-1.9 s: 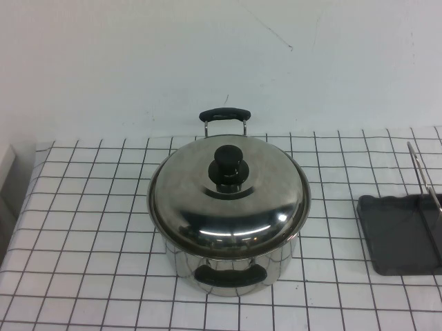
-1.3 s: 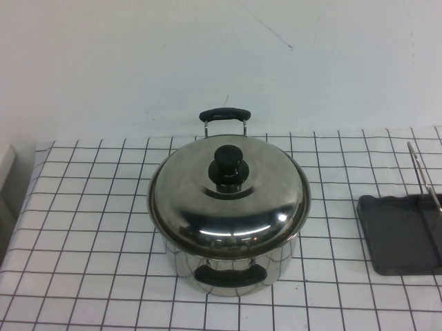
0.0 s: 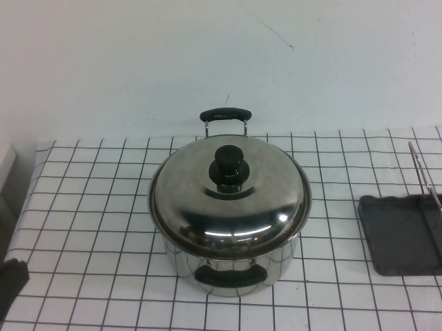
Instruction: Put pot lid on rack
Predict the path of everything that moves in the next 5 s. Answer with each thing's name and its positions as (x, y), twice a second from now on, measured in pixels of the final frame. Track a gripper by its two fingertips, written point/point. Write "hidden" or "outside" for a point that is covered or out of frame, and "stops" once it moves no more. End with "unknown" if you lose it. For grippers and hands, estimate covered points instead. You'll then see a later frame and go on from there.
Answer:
steel pot lid with black knob: (229, 194) (229, 194) (229, 194) (229, 194) (232, 193) (232, 192) (251, 151) (286, 150) (317, 155) (322, 173) (317, 170)
robot's left gripper: (16, 260)/(16, 260) (40, 199)/(51, 203) (196, 143)/(236, 168) (216, 127)/(254, 146) (227, 139)/(261, 153) (236, 146)/(257, 155) (241, 86)/(264, 99) (263, 75)/(277, 70) (280, 100)/(291, 93) (292, 110)/(307, 112) (291, 107)/(307, 113)

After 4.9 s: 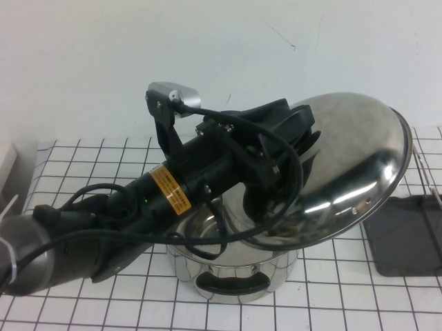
steel pot lid with black knob: (318, 171) (314, 164) (313, 163) (322, 176) (338, 178) (360, 165) (397, 148) (434, 130) (441, 148) (439, 172) (441, 182)
robot's left gripper: (291, 108)/(307, 113) (286, 103)/(303, 107) (281, 98)/(297, 99) (302, 122)/(318, 129) (300, 117)/(316, 123) (253, 99)/(275, 104) (178, 82)/(179, 83) (136, 142)/(136, 142) (146, 162)/(146, 162) stops
robot's right gripper: outside outside (421, 130)/(413, 142) (369, 132)/(364, 143) (365, 129)/(363, 131) (357, 136)/(358, 137) (353, 104)/(357, 100) (434, 118)/outside (419, 141)/(428, 139) (402, 163)/(409, 161) (397, 167)/(415, 163)

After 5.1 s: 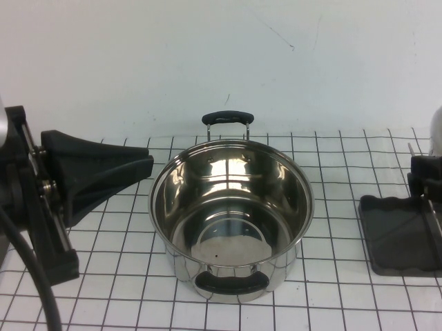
robot's left gripper: (145, 160)/(145, 160) (146, 161)/(146, 161) (144, 159)/(144, 159) (54, 212)/(54, 212) (6, 251)/(6, 251) (19, 269)/(19, 269) (20, 269)/(20, 269) (20, 269)/(20, 269) (23, 270)/(23, 270) (33, 275)/(33, 275) (37, 277)/(37, 277)
robot's right gripper: (393, 169)/(419, 161) (419, 144)/outside outside outside outside outside outside outside outside outside outside

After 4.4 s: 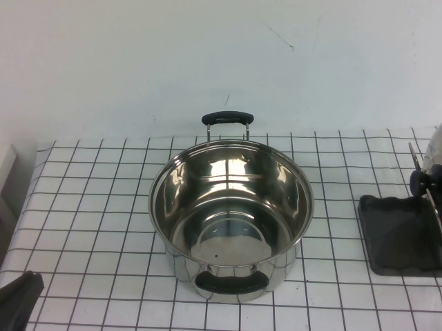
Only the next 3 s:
robot's left gripper: (31, 274)/(31, 274) (37, 277)/(37, 277) (37, 277)/(37, 277) (38, 277)/(38, 277) outside outside outside

